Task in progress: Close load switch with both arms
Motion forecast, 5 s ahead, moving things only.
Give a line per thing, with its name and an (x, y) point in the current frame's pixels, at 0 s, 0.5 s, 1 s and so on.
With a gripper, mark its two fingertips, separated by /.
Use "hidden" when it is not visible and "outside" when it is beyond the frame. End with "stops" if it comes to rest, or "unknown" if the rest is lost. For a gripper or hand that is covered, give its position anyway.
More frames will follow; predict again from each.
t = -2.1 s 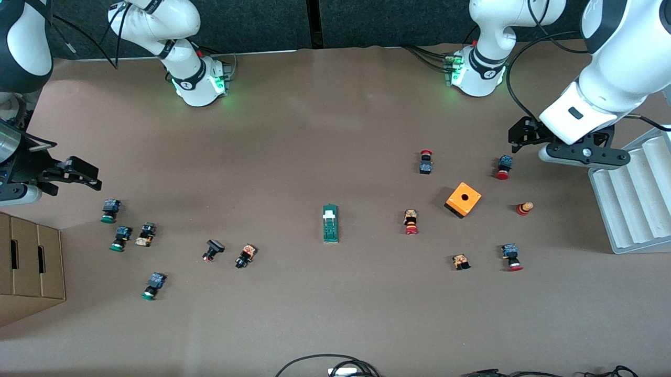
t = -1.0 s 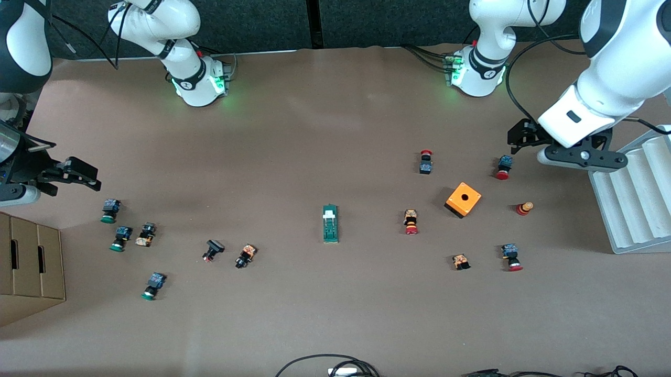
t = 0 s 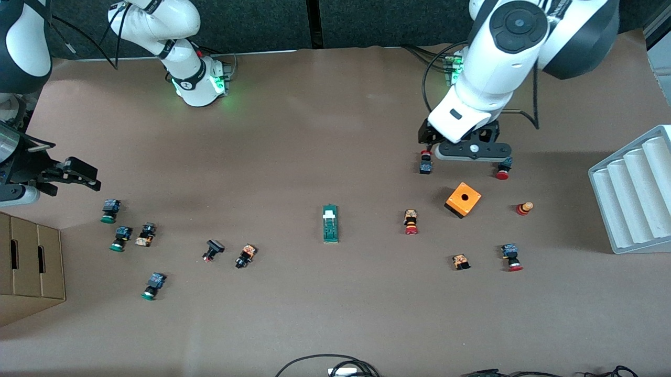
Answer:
robot's left gripper: (430, 150)/(469, 151) (384, 162)/(422, 161) (345, 183)/(380, 186) (323, 182)/(356, 180) (314, 188)/(343, 188) (315, 203)/(343, 204) (315, 215)/(342, 215) stops
robot's right gripper: (58, 193)/(98, 188) (58, 193)/(98, 188) (58, 193)/(98, 188) (58, 193)/(98, 188) (58, 193)/(98, 188) (58, 193)/(98, 188) (57, 193)/(97, 189) (58, 193)/(97, 189) (58, 194)/(98, 189) (81, 203)/(118, 198) (104, 210)/(140, 204)

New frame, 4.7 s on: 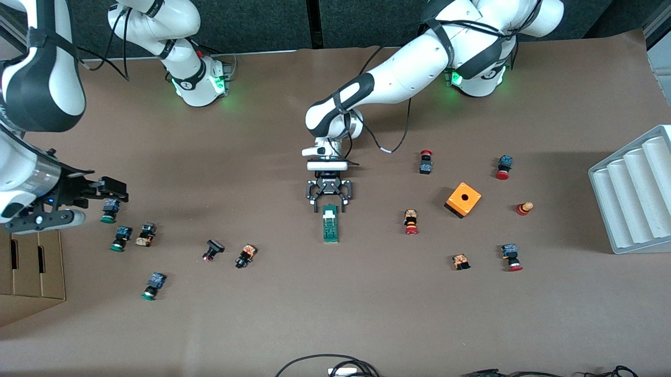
robot's right gripper: (90, 204)/(127, 199) (124, 213)/(158, 210) (187, 219)/(217, 225) (260, 221)/(283, 238) (311, 218)/(324, 241) (325, 213)/(333, 236) (322, 208)/(330, 229) (327, 205)/(333, 224) (328, 203)/(333, 221) (328, 208)/(333, 223) (331, 211)/(334, 222)

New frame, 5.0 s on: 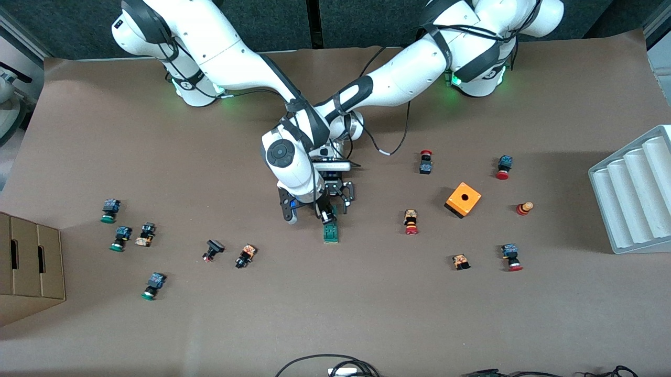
white load switch lever: (329, 215) (329, 215) (329, 218) (329, 223) (329, 229) (330, 235) (330, 238) stops
robot's right gripper: (331, 211)/(334, 222) (331, 212)/(334, 220) (330, 216)/(332, 225) (327, 221)/(329, 227) (327, 225)/(328, 231) (326, 234)/(327, 240) (326, 237)/(327, 244) (325, 238)/(326, 245) (325, 238)/(326, 245) (315, 229)/(322, 250) (267, 210)/(288, 232)

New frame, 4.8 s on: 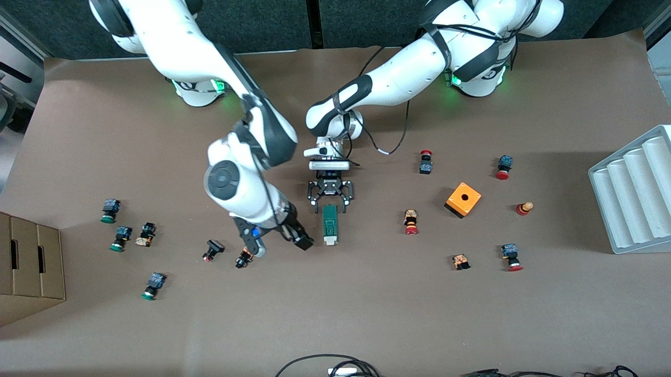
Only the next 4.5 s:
robot's left gripper: (317, 215)/(342, 214) (315, 215)/(340, 214) (315, 212)/(341, 211) (322, 204)/(347, 205) (341, 194)/(370, 202) (387, 157)/(422, 166) (437, 167)/(478, 174) (477, 172)/(520, 177) (534, 176)/(577, 177) (536, 170)/(578, 171)
robot's right gripper: (294, 217)/(309, 241) (214, 200)/(240, 216) (111, 179)/(144, 181) (67, 179)/(104, 174) (61, 181)/(98, 176) (48, 182)/(88, 177) (49, 182)/(89, 177) (49, 183)/(89, 178) (53, 188)/(94, 182) (53, 188)/(94, 182)

